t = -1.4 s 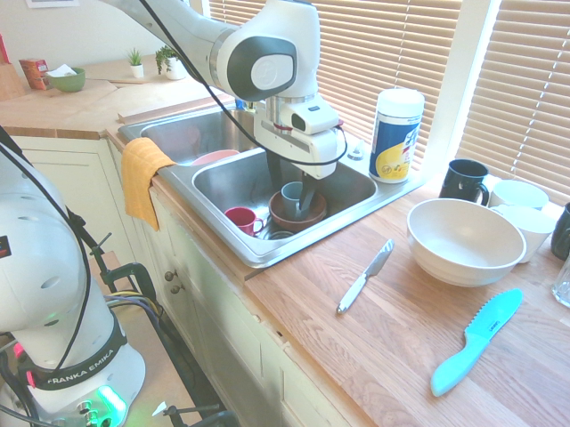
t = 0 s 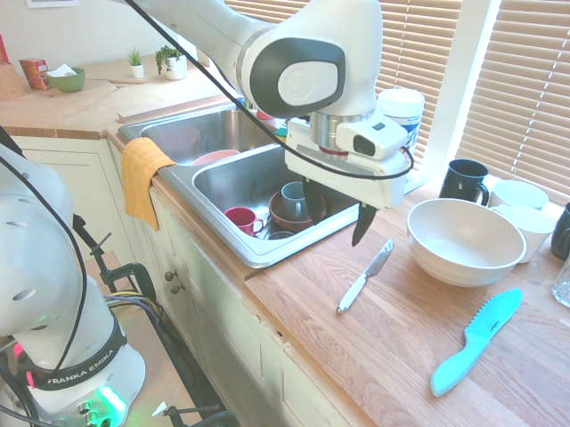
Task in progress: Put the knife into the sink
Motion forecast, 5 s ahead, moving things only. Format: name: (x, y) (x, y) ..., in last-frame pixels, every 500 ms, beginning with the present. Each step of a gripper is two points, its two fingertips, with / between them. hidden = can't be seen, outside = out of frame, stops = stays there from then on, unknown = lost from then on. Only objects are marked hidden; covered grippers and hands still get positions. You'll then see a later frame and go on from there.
silver table knife: (366, 276) (366, 276) (366, 276) (366, 276) (366, 276) (366, 276) (367, 276) (367, 269) (356, 237) (345, 205) (324, 180)
robot gripper with black fingers: (316, 223)/(354, 246) (323, 247)/(362, 271) (331, 269)/(370, 293) (332, 281)/(370, 306) (330, 287)/(366, 311) (333, 289)/(362, 308) (340, 294)/(353, 302) (340, 286)/(348, 292) (329, 253)/(336, 258) (317, 219)/(325, 224) (298, 191)/(304, 196)

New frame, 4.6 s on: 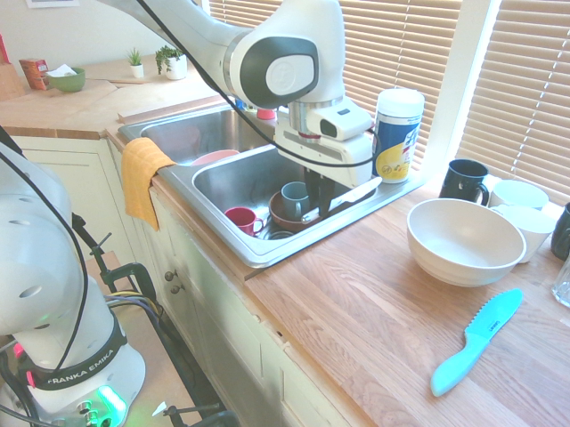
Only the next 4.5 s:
silver table knife: (343, 198) (319, 175) (317, 176) (320, 198) (317, 216) (314, 223) hidden hidden hidden hidden
robot gripper with black fingers: (315, 213)/(322, 217) (294, 186)/(299, 191) (292, 185)/(297, 191) (296, 207)/(301, 212) (295, 225)/(300, 230) (290, 236)/(295, 241) (286, 242)/(291, 248) (285, 246)/(291, 252) (282, 245)/(294, 256) (279, 241)/(298, 259)

